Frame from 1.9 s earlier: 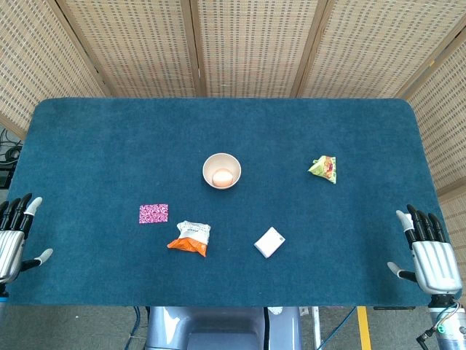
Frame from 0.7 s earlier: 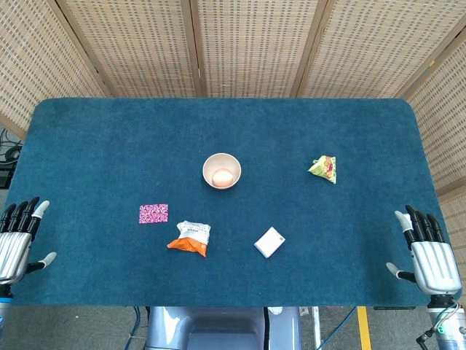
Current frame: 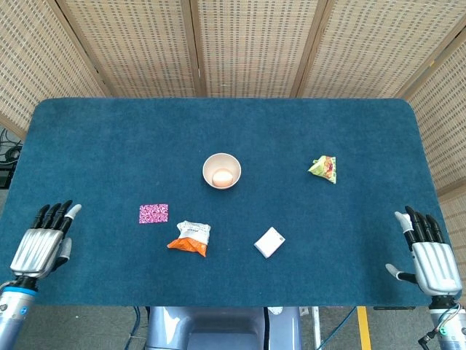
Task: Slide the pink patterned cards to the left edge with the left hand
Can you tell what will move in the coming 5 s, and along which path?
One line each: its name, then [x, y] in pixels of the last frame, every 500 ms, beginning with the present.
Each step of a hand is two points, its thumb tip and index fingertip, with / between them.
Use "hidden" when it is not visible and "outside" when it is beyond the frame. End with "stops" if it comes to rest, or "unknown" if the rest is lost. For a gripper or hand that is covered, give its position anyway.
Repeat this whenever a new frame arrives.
pink patterned card: [154, 214] [154, 214] [154, 214] [154, 214] [154, 214] [143, 213] [121, 214] [106, 216] [98, 218] stops
left robot hand: [69, 240]/[79, 206] [95, 237]/[108, 208] [122, 233]/[135, 206] [144, 234]/[156, 209] [149, 235]/[159, 212] [138, 235]/[149, 212] [117, 235]/[126, 213] [112, 229]/[121, 204] [121, 227]/[130, 201] [137, 232]/[147, 207] [141, 237]/[151, 213]
right robot hand: [387, 265]/[396, 213] [387, 264]/[398, 211] [389, 264]/[400, 211] [390, 263]/[401, 211] [391, 263]/[403, 210] [392, 263]/[405, 209] [392, 262]/[406, 209] stops

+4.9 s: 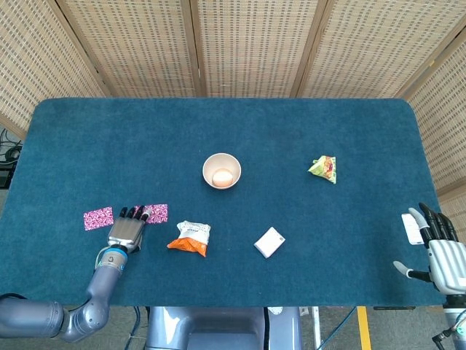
pink patterned card: [148, 214] [149, 228] [149, 240] [150, 249] stops
left robot hand: [141, 234]/[151, 210] [142, 248]/[152, 225] [137, 245]/[147, 217] [129, 239]/[138, 204] [117, 224]/[118, 178] [125, 221]/[127, 189] [138, 224]/[140, 194] [145, 225]/[148, 197] [149, 227]/[152, 200] stops
right robot hand: [395, 262]/[410, 209] [394, 263]/[409, 209] [395, 263]/[410, 209] [395, 264]/[410, 210] [391, 265]/[405, 211] [388, 265]/[400, 211] stops

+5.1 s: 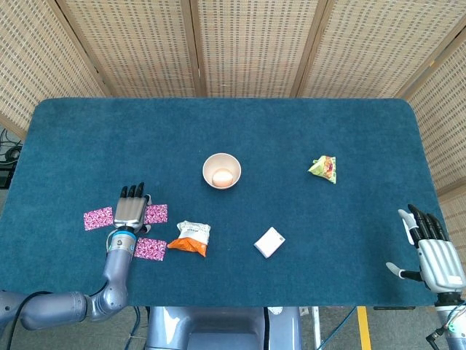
pink patterned card: [154, 214] [154, 214] [152, 213] [148, 211] [133, 208] [105, 212] [89, 215] stops
left robot hand: [149, 226]/[150, 203] [149, 225]/[149, 203] [147, 224]/[148, 203] [142, 221]/[144, 201] [127, 218]/[128, 198] [98, 222]/[98, 203] [84, 226]/[82, 208] [84, 227]/[81, 206] [87, 229]/[84, 206] [97, 230]/[95, 205] [127, 247]/[132, 222]

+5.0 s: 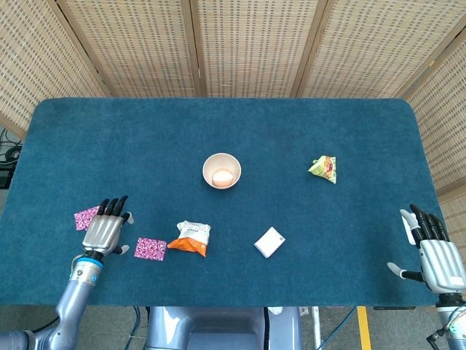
pink patterned card: [150, 249] [150, 249] [150, 249] [150, 249] [150, 249] [150, 249] [150, 249] [150, 249] [149, 248] [145, 246] [131, 234]
left robot hand: [127, 247]/[132, 222] [149, 258]/[156, 233] [147, 259]/[155, 232] [145, 260]/[153, 234] [143, 261]/[152, 235] [143, 261]/[152, 235] [143, 260]/[151, 236] [143, 259]/[150, 237] [143, 258]/[149, 237] [138, 256]/[144, 235] [125, 245]/[127, 224]

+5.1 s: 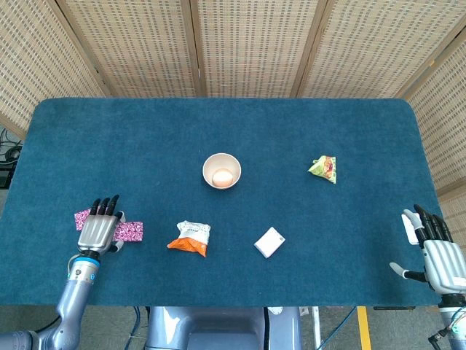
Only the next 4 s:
pink patterned card: [127, 231] [103, 214] [84, 213] [87, 216] [90, 217] stops
left robot hand: [122, 242]/[123, 221] [98, 226]/[95, 205] [82, 227]/[76, 205] [83, 229]/[79, 208] [87, 230]/[83, 209] [90, 231]/[86, 209] [92, 230]/[89, 206] [96, 232]/[92, 201] [98, 246]/[91, 196]

